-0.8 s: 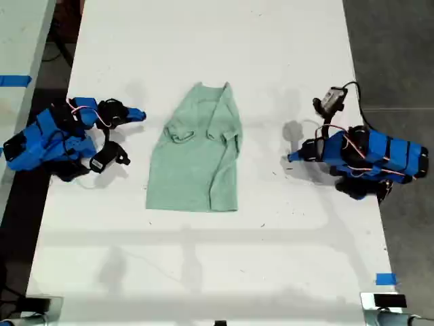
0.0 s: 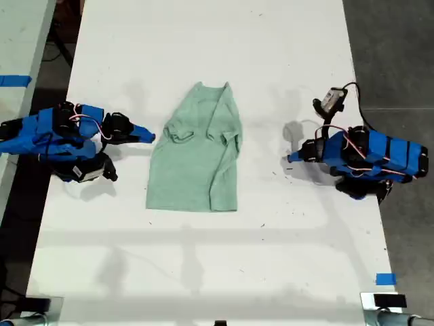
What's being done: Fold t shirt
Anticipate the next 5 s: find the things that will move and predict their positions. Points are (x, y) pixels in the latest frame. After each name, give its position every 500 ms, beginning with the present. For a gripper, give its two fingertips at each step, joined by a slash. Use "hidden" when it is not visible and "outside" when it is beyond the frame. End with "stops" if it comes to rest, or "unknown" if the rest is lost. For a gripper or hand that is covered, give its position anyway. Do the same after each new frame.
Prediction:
robot's left gripper: (154, 141)/(154, 141) (143, 170)/(153, 168) (140, 188)/(150, 185) (149, 184)/(159, 184) (160, 182)/(161, 182) (164, 172)/(164, 172) (191, 177)/(192, 177) (201, 178)/(216, 182) (153, 160)/(166, 157) (149, 142)/(149, 142) (146, 125)/(146, 125)

